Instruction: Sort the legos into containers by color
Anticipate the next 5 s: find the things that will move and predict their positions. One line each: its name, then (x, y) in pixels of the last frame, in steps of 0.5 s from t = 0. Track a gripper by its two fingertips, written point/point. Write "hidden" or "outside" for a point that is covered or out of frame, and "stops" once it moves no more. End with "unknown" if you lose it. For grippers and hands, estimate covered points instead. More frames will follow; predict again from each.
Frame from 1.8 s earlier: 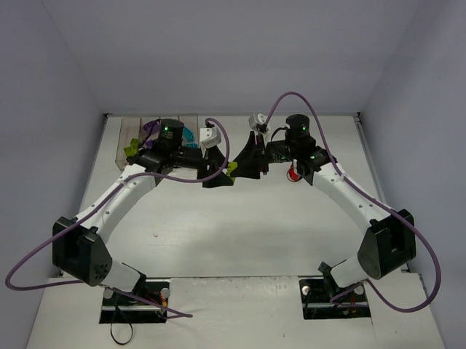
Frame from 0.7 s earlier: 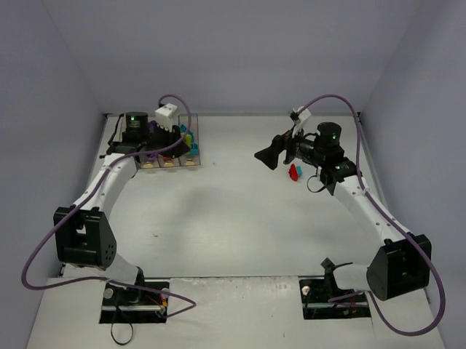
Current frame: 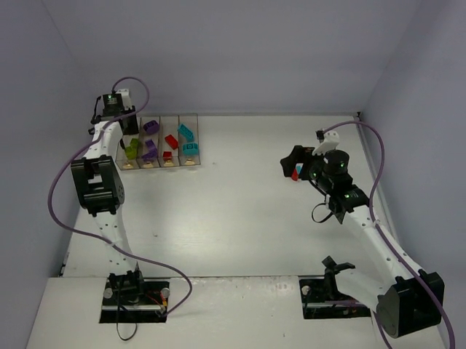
red rounded lego brick: (293, 173) (293, 173) (293, 173) (293, 173) (283, 170) (264, 166) (245, 161) (244, 160) hidden (235, 173) (230, 175)
small teal lego brick: (299, 171) (299, 171) hidden hidden hidden hidden (252, 159) (251, 157) (251, 157) (244, 164) (236, 173)
robot's left gripper: (131, 131)/(135, 131) (122, 136)/(136, 134) (136, 124)/(153, 121) (171, 146)/(188, 144) (182, 162)/(202, 161) (190, 163)/(207, 159) (219, 158)/(233, 153) (236, 158)/(248, 155) (245, 161)/(251, 159) (244, 165)/(247, 166) (233, 169)/(234, 174)
robot's right gripper: (282, 161)/(303, 161) (288, 165)/(306, 168) (289, 163)/(305, 168) (286, 166)/(304, 171) (285, 170)/(296, 172) (266, 179)/(273, 177) (244, 166)/(251, 161) (241, 164)/(248, 158) (241, 165)/(248, 158) (240, 171)/(251, 159) (239, 184)/(246, 168)

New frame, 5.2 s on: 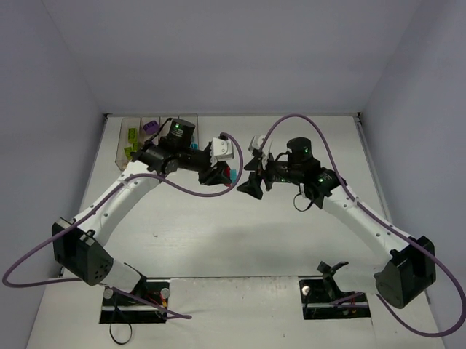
red rounded lego brick: (227, 177) (229, 179) (227, 178) (216, 173) hidden hidden (170, 148) (170, 148) hidden hidden hidden
small teal lego brick: (233, 176) (235, 179) (238, 178) (251, 176) (253, 175) (252, 175) (248, 175) (243, 173) stops
robot's left gripper: (232, 173)/(233, 179) (235, 178)/(235, 183) (236, 177)/(235, 182) (219, 170)/(220, 175) (174, 135)/(179, 137) (159, 134)/(170, 135) (166, 130)/(184, 130) (226, 153)/(238, 155) (239, 174)/(248, 172) (243, 169)/(249, 166) (247, 166)/(249, 164)
robot's right gripper: (237, 187)/(243, 170) (235, 186)/(238, 172) (235, 183)/(236, 177) (249, 180)/(251, 175) (251, 178)/(254, 173) (250, 177)/(253, 173) (247, 177)/(250, 173) (241, 175)/(243, 170) (241, 174)/(242, 168) (241, 174)/(242, 168) (240, 175)/(243, 164)

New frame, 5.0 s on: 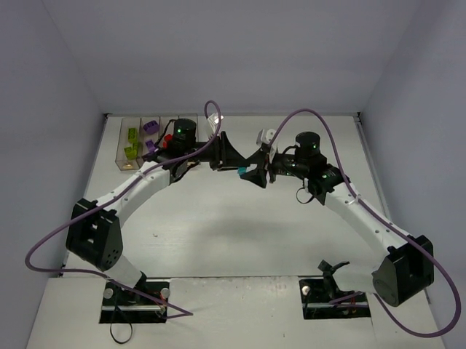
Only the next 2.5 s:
small teal lego brick: (242, 172) (204, 142) (194, 139) stops
robot's left gripper: (247, 166)/(249, 164) (209, 139)/(213, 139) (188, 134)/(192, 134) (182, 129)/(195, 129) (170, 118)/(189, 117) (127, 154)/(152, 152)
robot's right gripper: (240, 175)/(243, 164) (245, 178)/(257, 159) (248, 183)/(262, 167) (250, 183)/(265, 168) (261, 172)/(283, 160) (285, 160)/(312, 159)

